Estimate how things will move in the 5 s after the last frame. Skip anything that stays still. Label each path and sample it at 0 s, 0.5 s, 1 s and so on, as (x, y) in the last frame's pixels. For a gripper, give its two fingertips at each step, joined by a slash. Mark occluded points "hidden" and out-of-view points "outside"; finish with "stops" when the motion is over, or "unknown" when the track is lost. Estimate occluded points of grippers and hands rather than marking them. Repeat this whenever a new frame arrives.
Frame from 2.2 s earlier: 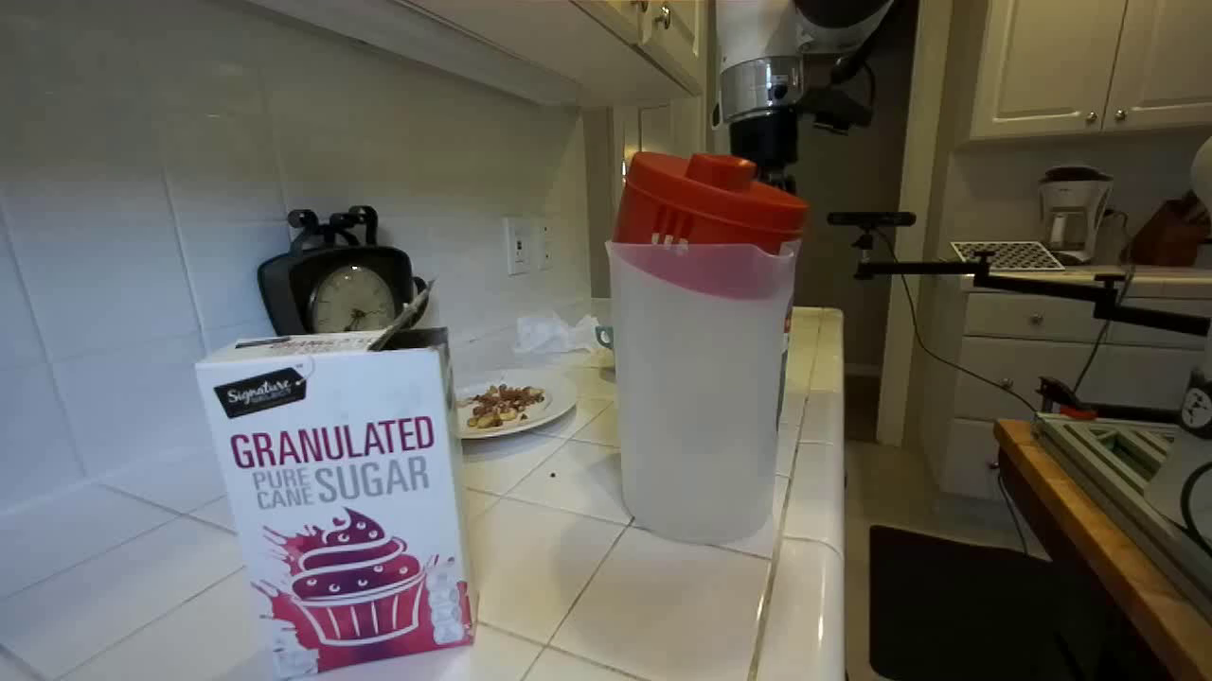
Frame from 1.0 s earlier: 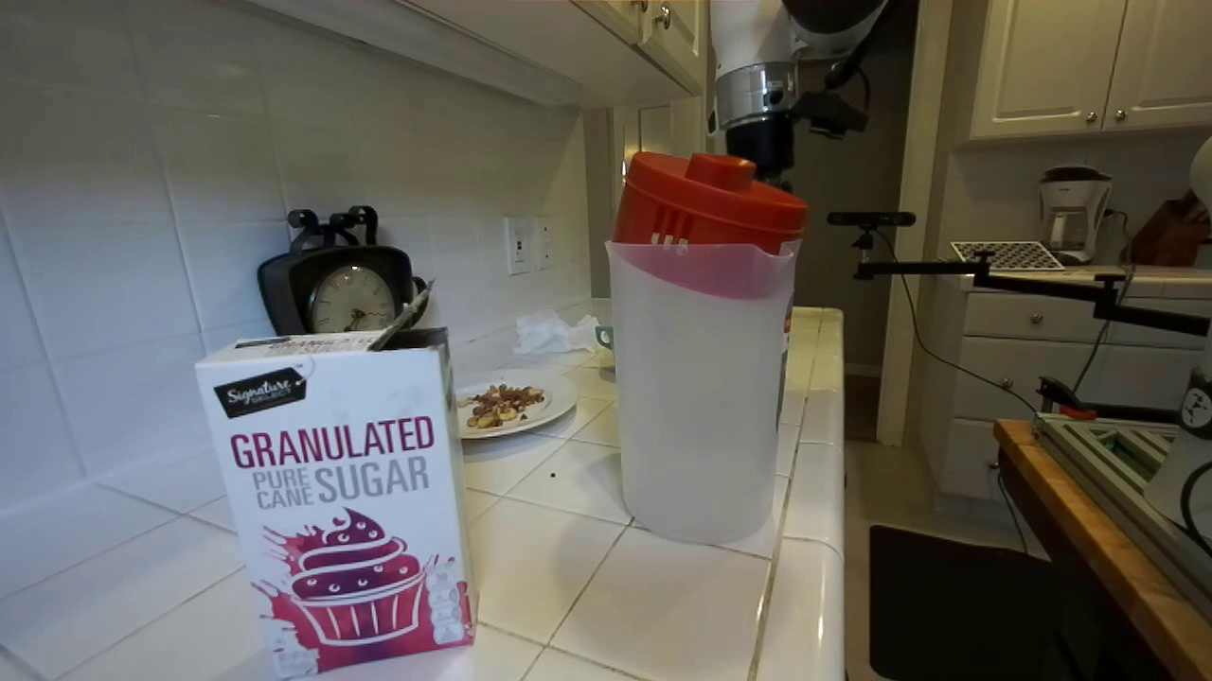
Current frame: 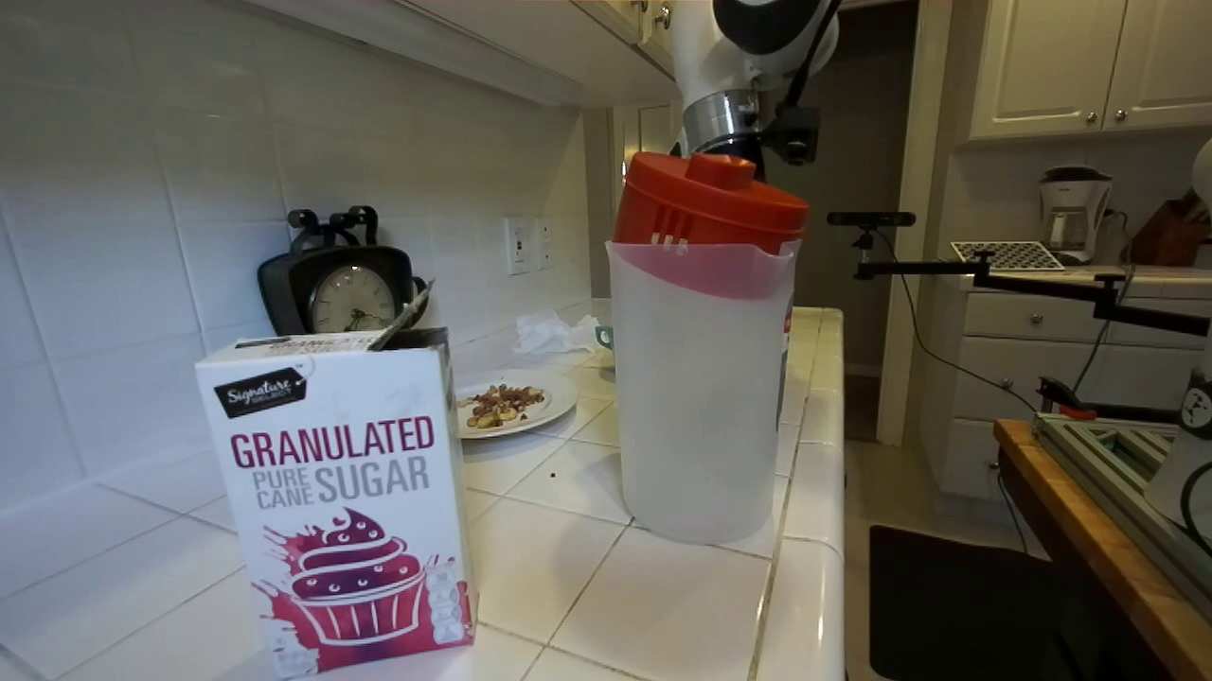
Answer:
gripper: (753, 289)/(748, 290) (749, 297)/(754, 290) (747, 296)/(751, 290) (726, 311)/(732, 308) (689, 336)/(702, 333) (694, 331)/(710, 312) (712, 334)/(732, 303) (692, 350)/(712, 318) (673, 346)/(692, 314) (684, 343)/(697, 315) (702, 344)/(713, 319)

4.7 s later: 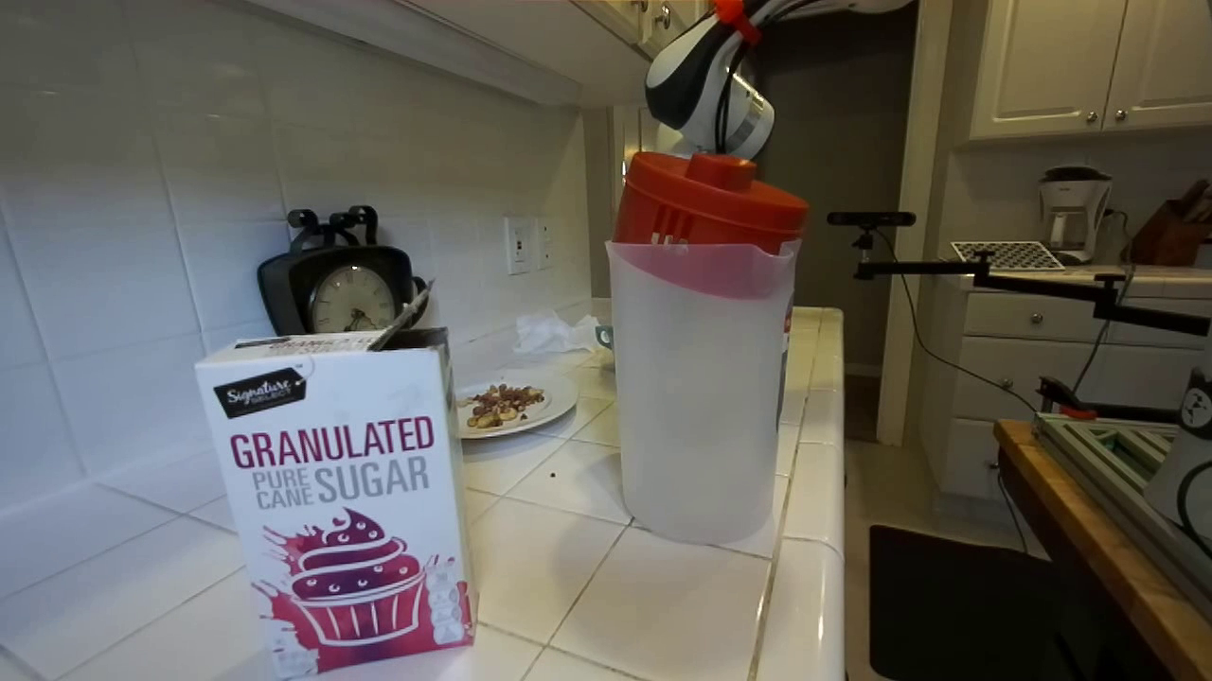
gripper: (689, 341)/(702, 314) (709, 345)/(718, 324) (714, 344)/(720, 324) (700, 342)/(703, 323) (684, 343)/(686, 326) (684, 337)/(684, 336) (684, 333)/(684, 332) (682, 306)/(682, 304) (679, 277)/(679, 275) (675, 257)/(675, 256) (689, 266)/(689, 265)

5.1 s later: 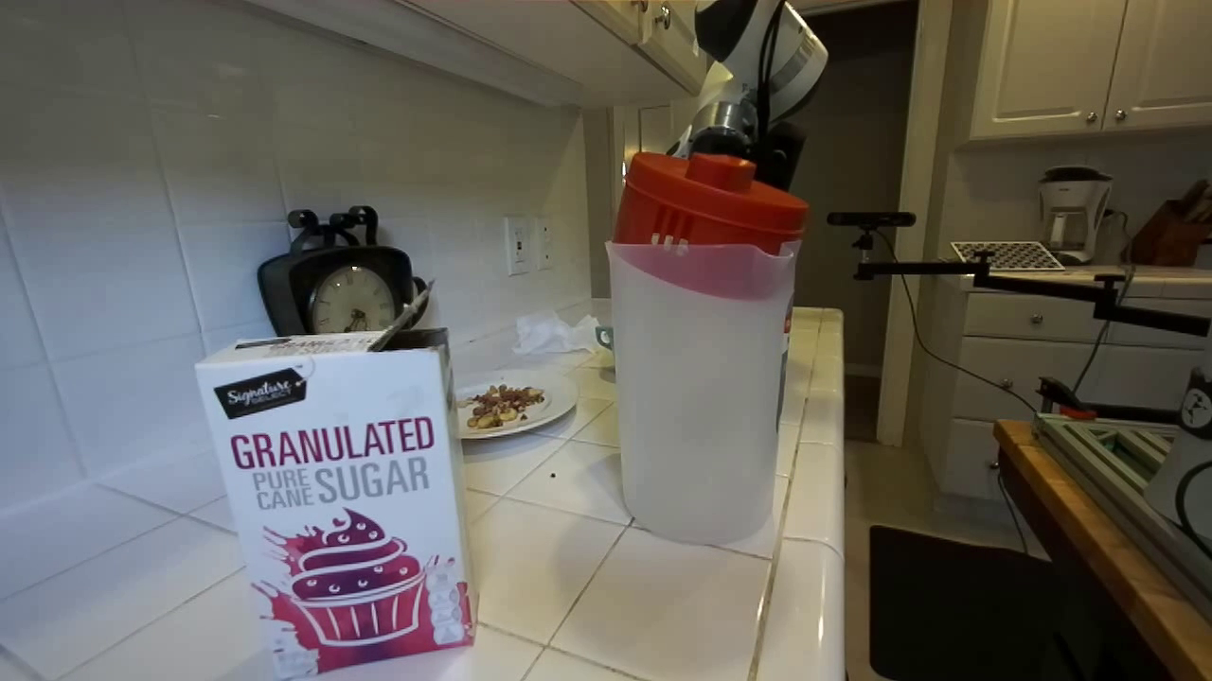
gripper: (695, 267)/(696, 266) (712, 257)/(712, 256) (719, 271)/(719, 270) (715, 265)/(716, 264) (710, 243)/(711, 243) (722, 266)/(723, 266) (712, 248)/(713, 248) (688, 244)/(688, 244) (666, 237)/(666, 237) (631, 284)/(631, 283) (615, 268)/(615, 268)

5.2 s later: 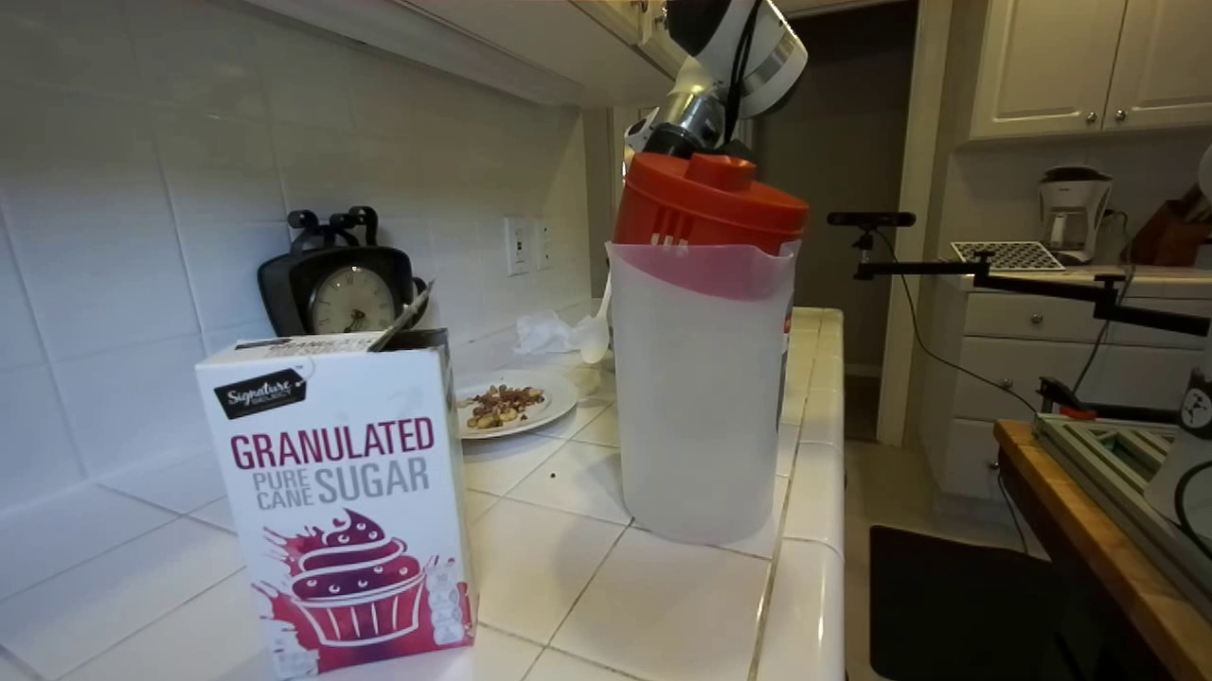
white plastic spoon: (600, 323) (584, 314) (557, 315) (538, 334) (530, 342) (532, 343) (536, 350) (537, 361) (534, 375) (536, 383) (538, 386)
gripper: (615, 268)/(615, 267) (606, 262)/(605, 261) (585, 265)/(585, 264) (565, 295)/(564, 294) (553, 293)/(552, 292) (554, 294)/(554, 294) (558, 298)/(558, 297) (555, 313)/(555, 312) (549, 336)/(549, 335) (550, 347)/(550, 347) (552, 356)/(552, 355)

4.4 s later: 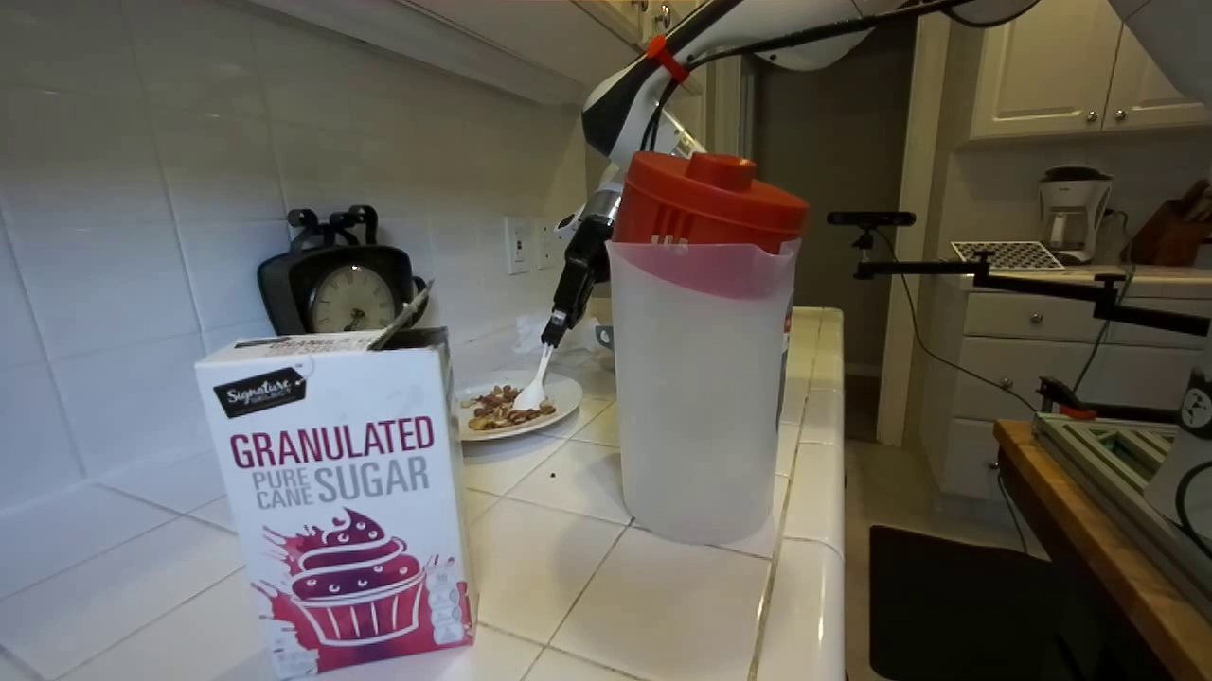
white plastic spoon: (536, 382) (538, 385) (540, 388) (532, 389) (525, 386) (521, 383) (519, 380) (519, 377) (519, 368) (522, 355) (527, 336)
small portion of nuts: (515, 412) (517, 411) (519, 411) (515, 410) (509, 409) (507, 407) (506, 403) (506, 400) (506, 391) (508, 376) (513, 354)
gripper: (550, 346)/(550, 345) (551, 355)/(551, 354) (553, 361)/(553, 360) (547, 364)/(546, 363) (540, 359)/(539, 358) (539, 353)/(538, 352) (538, 343)/(537, 342) (537, 349)/(537, 348) (540, 345)/(540, 344) (537, 326)/(537, 324) (546, 309)/(546, 308)

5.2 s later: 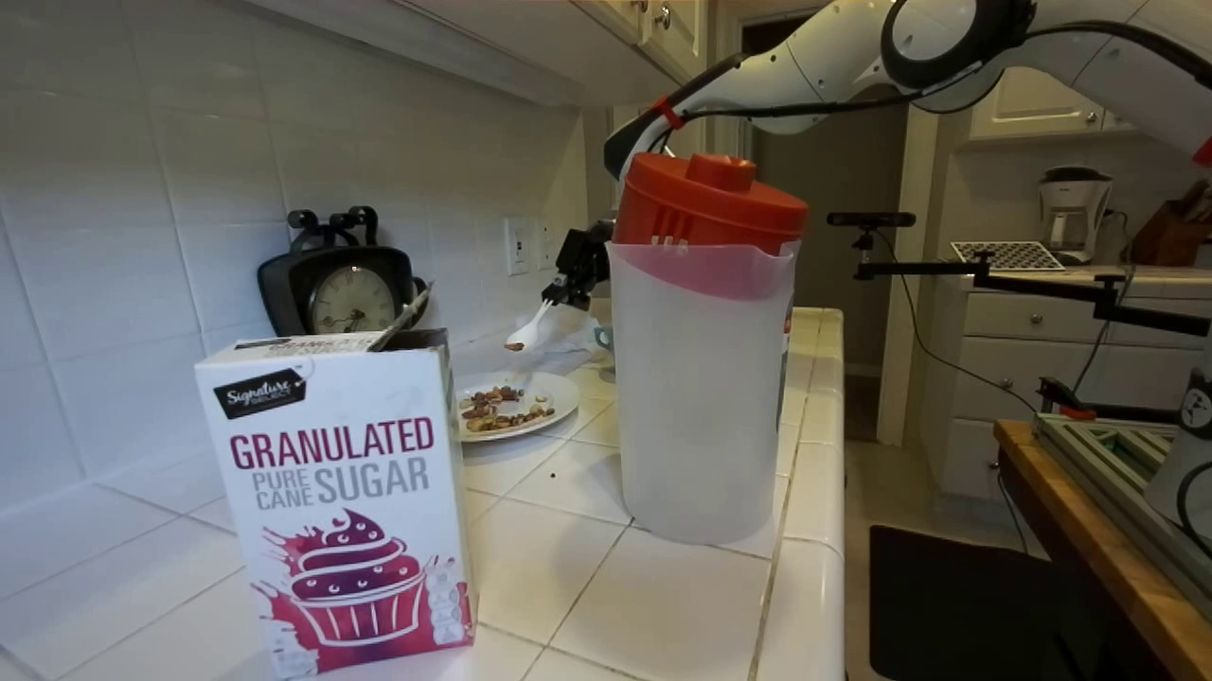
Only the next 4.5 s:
white plastic spoon: (528, 329) (554, 332) (573, 318) (579, 316) (601, 319) hidden hidden hidden hidden hidden
small portion of nuts: (515, 346) (540, 348) (560, 335) (566, 333) (586, 336) hidden hidden hidden hidden hidden
gripper: (550, 305)/(550, 303) (576, 310)/(576, 308) (598, 295)/(598, 293) (605, 291)/(605, 290) (619, 295)/(619, 293) (651, 292)/(651, 290) (677, 284)/(677, 283) (693, 277)/(694, 276) stops

